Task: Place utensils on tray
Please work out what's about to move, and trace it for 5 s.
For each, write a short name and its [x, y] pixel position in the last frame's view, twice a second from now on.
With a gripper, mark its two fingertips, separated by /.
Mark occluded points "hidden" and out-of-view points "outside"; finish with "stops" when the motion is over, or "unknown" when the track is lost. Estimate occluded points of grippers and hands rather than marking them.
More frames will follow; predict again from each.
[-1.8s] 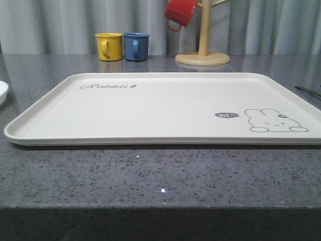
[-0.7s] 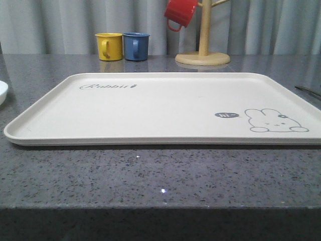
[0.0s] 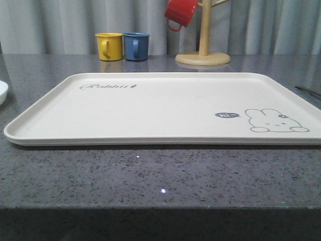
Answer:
white round plate: [3, 92] [3, 92] [3, 92] [3, 92] [3, 92] [3, 92] [4, 54] [57, 43] [104, 58] [117, 96] [117, 101]
robot's left gripper: outside outside outside outside outside outside outside outside [149, 57]/[150, 58] [158, 90]/[160, 91] [149, 75]/[167, 85]

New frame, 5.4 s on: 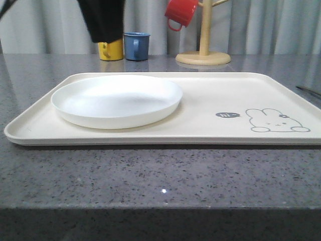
metal fork: [310, 91] [310, 91] [310, 91] [310, 91] [310, 91] [310, 91] [310, 91] [310, 91] [310, 85] [311, 57] [303, 34]
robot's left gripper: [113, 28]/[114, 29] outside outside outside stops

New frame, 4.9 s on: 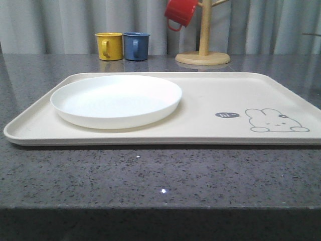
metal fork: [312, 35] [263, 43] [216, 90] [211, 106] stops
robot's right gripper: outside [232, 37]/[236, 37] [208, 84]/[212, 85] [206, 97]/[210, 97] [198, 87]/[222, 89] [243, 31]/[269, 31] outside outside outside outside [257, 79]/[267, 80]

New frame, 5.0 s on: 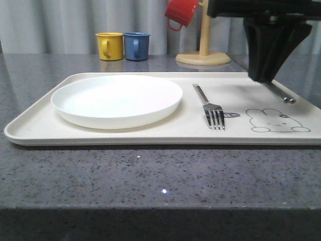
pair of metal chopsticks: [264, 80] [244, 108] stops
metal spoon: hidden hidden hidden hidden hidden hidden hidden hidden [306, 45] [294, 94] [286, 111]
robot's right gripper: [259, 76]/[269, 76] [240, 102]/[250, 102] [235, 102]/[251, 103] [254, 48]/[283, 47] outside outside outside outside outside [276, 87]/[281, 87] [275, 98]/[280, 98]

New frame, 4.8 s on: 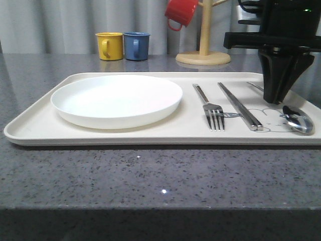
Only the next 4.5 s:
robot's right gripper: [273, 98]/[279, 98] [273, 97]/[278, 98] [258, 71]/[285, 73] outside outside outside outside outside outside outside

